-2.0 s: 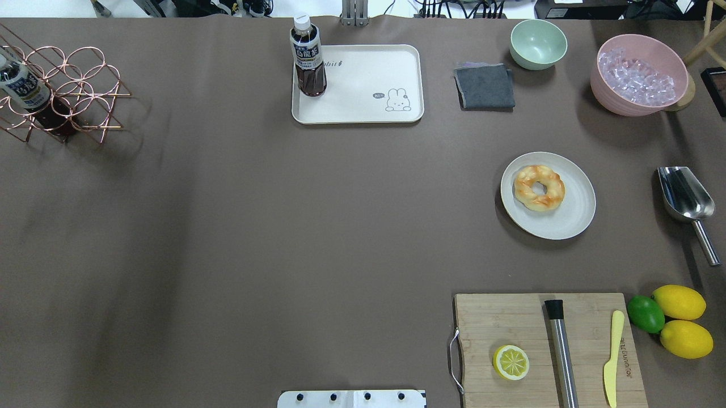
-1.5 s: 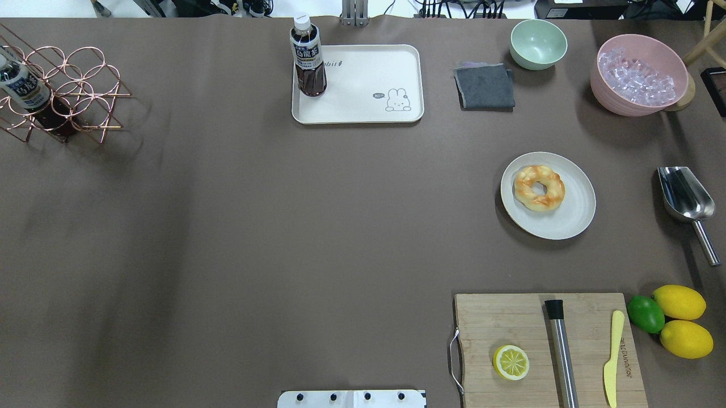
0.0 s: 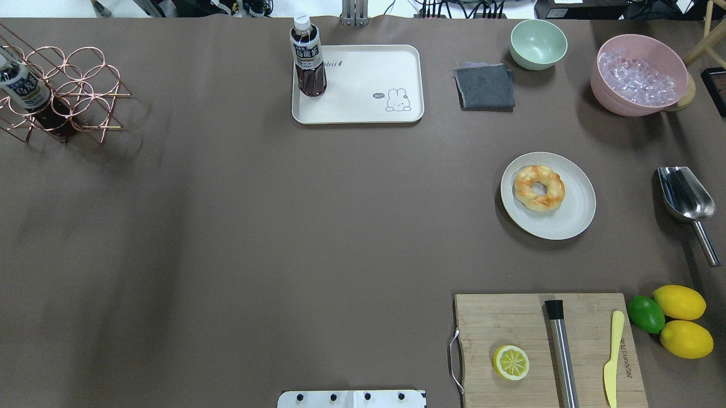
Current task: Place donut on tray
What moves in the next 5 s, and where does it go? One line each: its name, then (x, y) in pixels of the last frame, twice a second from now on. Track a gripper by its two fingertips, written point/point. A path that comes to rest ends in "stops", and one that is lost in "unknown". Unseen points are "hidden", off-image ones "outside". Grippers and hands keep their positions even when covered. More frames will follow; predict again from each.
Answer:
white round plate: (548, 195) (548, 195) (548, 195) (548, 195) (548, 195) (548, 195) (542, 197) (510, 165) (476, 131) (438, 99) (389, 70)
golden glazed donut: (539, 188) (539, 188) (539, 188) (539, 188) (539, 188) (539, 188) (531, 190) (501, 159) (468, 125) (432, 93) (387, 63)
robot's right gripper: outside (664, 166)/(707, 169) (612, 184)/(652, 189) (587, 192)/(623, 200) (578, 201)/(611, 208) (578, 206)/(597, 211) (583, 208)/(585, 208) (577, 198)/(578, 198) (549, 162)/(550, 163) (473, 112)/(475, 113) (424, 93)/(425, 94)

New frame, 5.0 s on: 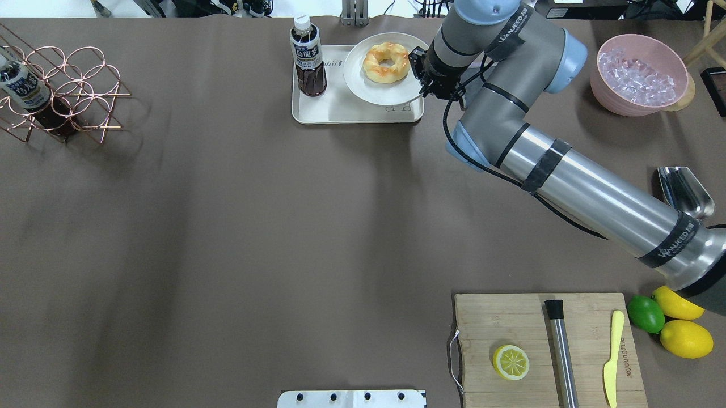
white round plate: (387, 69) (377, 66) (372, 71) (369, 75) stops
golden glazed donut: (386, 62) (377, 59) (372, 65) stops
robot's right gripper: (423, 93)/(424, 94) (408, 92)/(409, 93) (402, 98)/(403, 99) (397, 96)/(405, 104) (405, 81)/(436, 104) (474, 86)/(513, 104) (583, 107)/(630, 117) (700, 135)/outside outside outside outside

